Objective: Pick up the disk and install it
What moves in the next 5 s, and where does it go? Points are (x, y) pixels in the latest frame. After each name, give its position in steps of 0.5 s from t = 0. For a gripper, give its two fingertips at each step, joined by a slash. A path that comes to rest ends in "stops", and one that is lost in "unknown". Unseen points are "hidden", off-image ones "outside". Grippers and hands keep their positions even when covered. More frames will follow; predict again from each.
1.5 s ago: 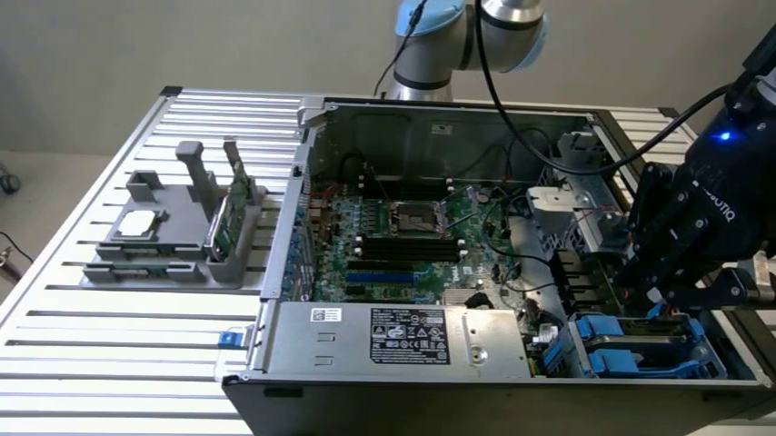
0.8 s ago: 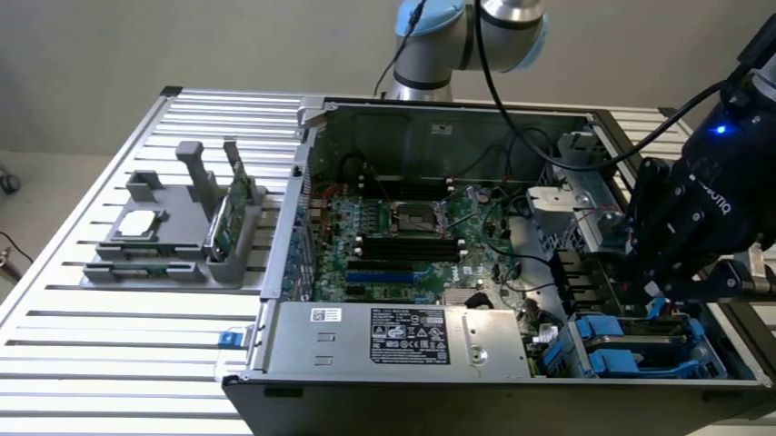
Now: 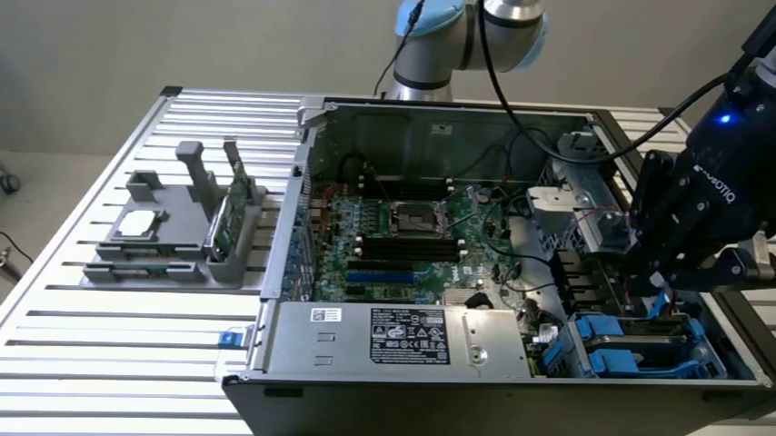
gripper: (632, 298)/(623, 278) (634, 296)/(625, 277) (638, 295)/(629, 276) (641, 295)/(631, 276) (641, 297)/(631, 278) (640, 297)/(631, 279) (637, 291)/(634, 285) (637, 293)/(634, 287) (639, 301)/(636, 295) (639, 306)/(636, 300) (639, 309)/(636, 303)

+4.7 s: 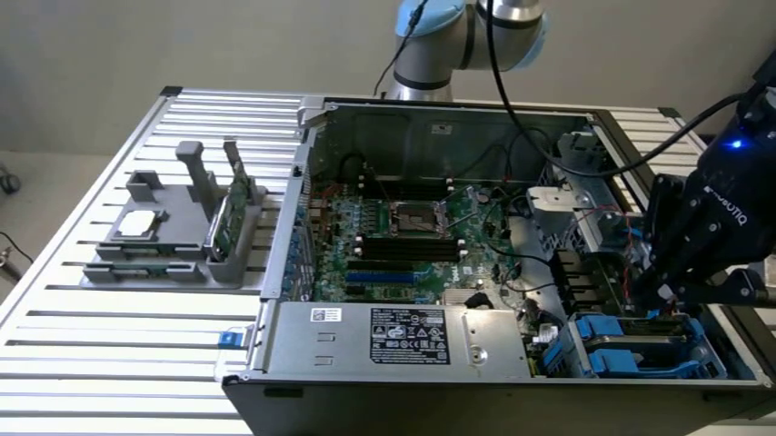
gripper: (639, 307)/(636, 301) (639, 311)/(636, 304) (637, 315)/(634, 309) (636, 317)/(633, 311) stops

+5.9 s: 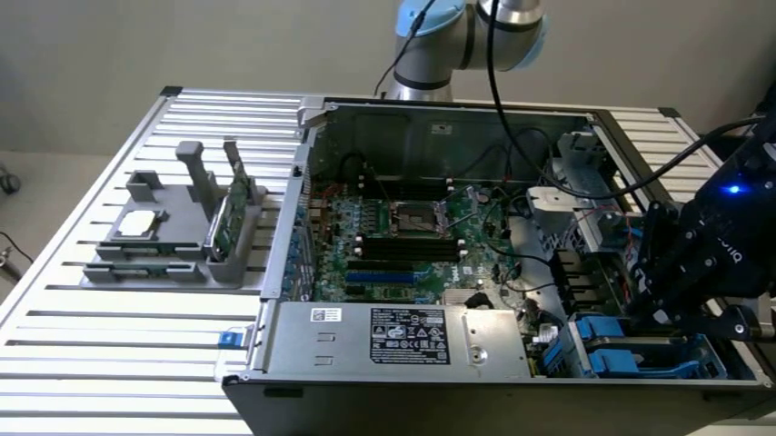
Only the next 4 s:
gripper: (634, 326)/(631, 320) (634, 329)/(631, 322) (634, 329)/(631, 323) (634, 329)/(631, 323) (635, 329)/(631, 322) (643, 328)/(635, 313) (642, 326)/(635, 311) (629, 326)/(622, 311) (613, 321)/(610, 315)

